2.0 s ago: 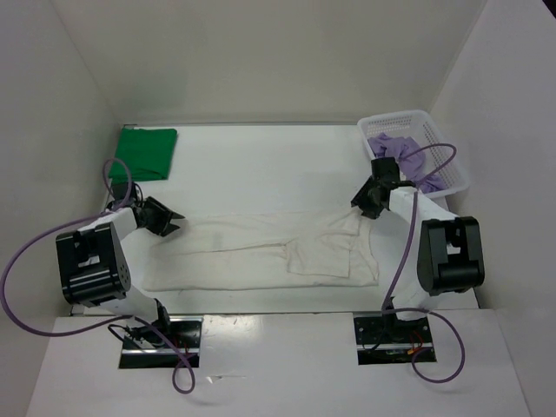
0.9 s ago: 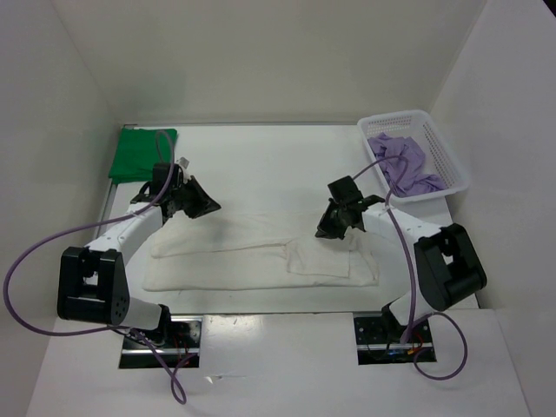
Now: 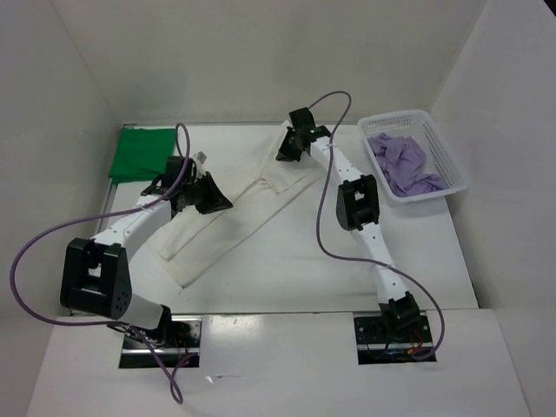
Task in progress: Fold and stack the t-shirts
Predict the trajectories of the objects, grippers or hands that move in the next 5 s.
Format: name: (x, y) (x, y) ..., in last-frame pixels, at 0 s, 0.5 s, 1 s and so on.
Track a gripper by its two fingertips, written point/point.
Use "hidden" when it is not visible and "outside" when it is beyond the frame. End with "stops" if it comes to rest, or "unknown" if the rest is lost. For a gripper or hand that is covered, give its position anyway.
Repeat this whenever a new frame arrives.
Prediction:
white t-shirt: (238, 203) (238, 203) (238, 203) (251, 207) (284, 217) (284, 217) (283, 217) (270, 215) (270, 215) (270, 215) (271, 204)
robot's left gripper: (232, 205)/(232, 205) (231, 205)/(232, 205) (223, 208)/(226, 206) (221, 211)/(225, 209) (231, 214)/(241, 210) (252, 177)/(260, 174) (259, 167)/(259, 167) (221, 184)/(238, 172) (219, 269)/(232, 261) (223, 298)/(235, 292) (233, 294)/(233, 294)
robot's right gripper: (276, 159)/(276, 159) (273, 177)/(273, 177) (243, 239)/(255, 242) (258, 237)/(258, 237) (317, 223)/(323, 225) (320, 220)/(321, 221) (317, 221)/(319, 222) (316, 226)/(322, 230) (302, 277)/(313, 283) (307, 295)/(315, 299) (305, 291)/(305, 291)

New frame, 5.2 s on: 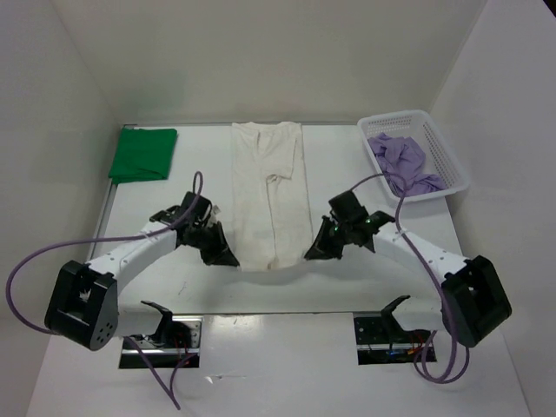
white t-shirt: (271, 199) (271, 180) (271, 177) (271, 177) (271, 177) (272, 188) (273, 211) (272, 202) (271, 192) stops
robot's left gripper: (238, 264)/(238, 264) (234, 186)/(234, 186) (231, 177)/(235, 174) (251, 217)/(256, 215) (228, 230)/(240, 222) (244, 230)/(244, 230) (229, 262)/(229, 262) (241, 174)/(241, 174) (232, 169)/(239, 161) (240, 193)/(249, 186) (229, 227)/(245, 215)
robot's right gripper: (306, 258)/(306, 258) (304, 184)/(304, 184) (300, 173)/(307, 176) (308, 211)/(317, 215) (311, 219)/(318, 222) (312, 223)/(312, 223) (309, 264)/(309, 264) (310, 169)/(310, 169) (307, 158)/(313, 162) (291, 183)/(291, 183) (304, 224)/(304, 224)

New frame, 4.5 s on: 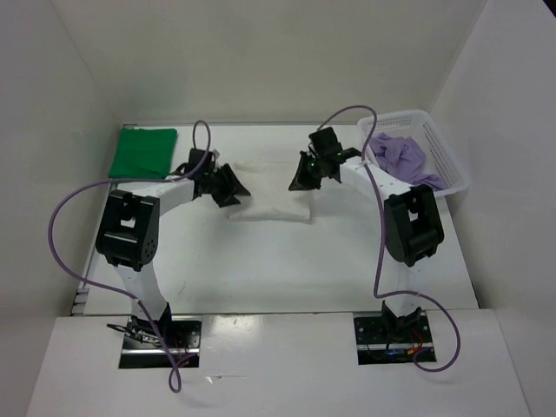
white t-shirt: (271, 192) (271, 193) (271, 194) (280, 184) (248, 176) (200, 169) (152, 162) (146, 161) stops
purple t-shirt: (404, 165) (404, 165) (404, 165) (404, 165) (404, 165) (404, 165) (404, 165) (404, 164) (402, 161) (359, 97) (283, 211)
robot's left gripper: (240, 201)/(249, 193) (228, 227)/(244, 215) (227, 197)/(241, 189) (268, 182)/(268, 182) (178, 116)/(178, 115) (151, 199)/(155, 175) (205, 191)/(211, 184) (241, 224)/(251, 219) (241, 218)/(251, 212) (224, 193)/(233, 185) (192, 196)/(200, 181)
robot's right gripper: (291, 188)/(291, 188) (304, 224)/(305, 224) (301, 201)/(310, 205) (307, 203)/(316, 207) (312, 212)/(321, 217) (310, 213)/(321, 218) (371, 144)/(371, 144) (385, 150)/(400, 163) (393, 134)/(393, 134) (347, 6)/(347, 6) (332, 111)/(332, 111)

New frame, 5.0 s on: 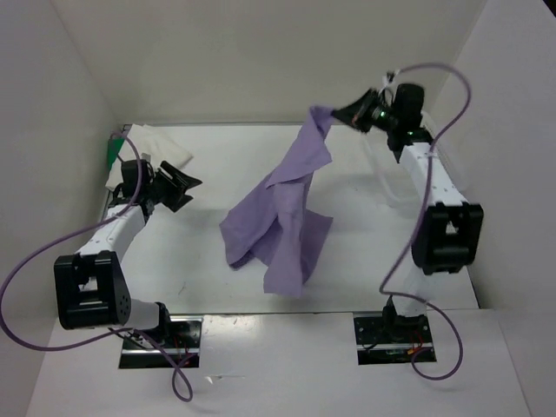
purple t-shirt: (281, 213) (284, 213) (288, 213) (292, 210) (294, 209) (259, 194) (238, 189) (246, 195) (254, 198) stops
robot's left gripper: (192, 196)/(200, 181) (212, 220)/(230, 208) (233, 232)/(235, 231) (239, 216)/(240, 216) (240, 220)/(240, 220) (219, 177)/(219, 177) (180, 102)/(180, 102) (267, 151)/(267, 151) (174, 176)/(189, 165) (189, 209)/(191, 207) (178, 205)/(187, 196)
robot's right gripper: (332, 111)/(332, 111) (336, 131)/(347, 140) (319, 261)/(329, 268) (312, 285)/(323, 293) (305, 277)/(308, 279) (309, 197)/(309, 197) (346, 225)/(346, 225) (348, 229)/(348, 229) (343, 228)/(343, 228) (341, 228)/(341, 228) (336, 226)/(336, 226)

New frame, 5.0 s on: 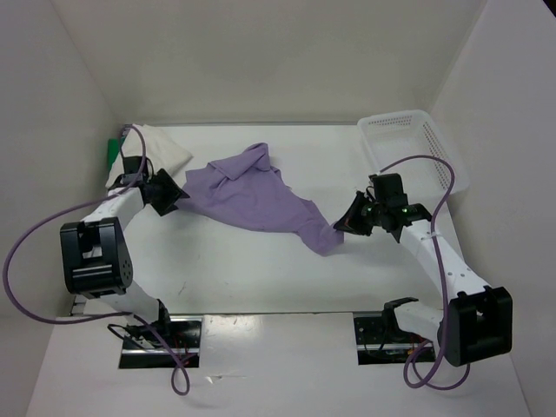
purple t-shirt: (254, 198) (253, 200) (253, 201) (252, 202) (252, 202) (256, 197) (269, 172) (279, 149) (273, 161) (271, 92) (263, 142)
robot's left gripper: (177, 207)/(188, 196) (186, 202)/(186, 202) (167, 223)/(186, 204) (164, 231)/(167, 228) (167, 236)/(172, 226) (171, 229)/(171, 229) (170, 109)/(170, 109) (102, 43)/(102, 43) (155, 118)/(155, 118) (117, 50)/(117, 50) (153, 144)/(153, 144)
robot's right gripper: (335, 226)/(335, 226) (334, 225)/(334, 225) (335, 226)/(335, 226) (335, 227)/(335, 227) (334, 229)/(334, 229) (334, 227)/(334, 227) (362, 115)/(362, 115) (488, 27)/(488, 27) (348, 61)/(348, 61) outside (357, 170)/(357, 170)

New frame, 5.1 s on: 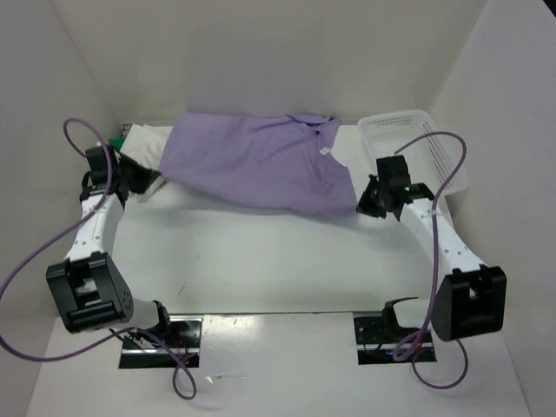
purple t-shirt: (261, 162) (271, 185) (269, 180) (268, 173) (268, 172) (268, 171) (268, 171) (268, 171) (269, 174) (274, 188) (279, 208)
robot's left gripper: (158, 172)/(158, 172) (168, 229)/(168, 229) (168, 204)/(168, 204) (169, 189)/(169, 189) (168, 188)/(172, 180) (170, 215)/(174, 209) (175, 213)/(175, 213) (174, 211)/(174, 211) (174, 212)/(174, 212) (172, 230)/(172, 230) (173, 257)/(179, 246)
robot's right gripper: (358, 207)/(358, 207) (363, 242)/(363, 242) (353, 200)/(353, 200) (347, 155)/(347, 155) (342, 151)/(347, 154) (350, 186)/(350, 186) (351, 211)/(359, 217) (352, 209)/(359, 214) (355, 206)/(355, 206) (371, 214)/(371, 214) (372, 232)/(378, 237)

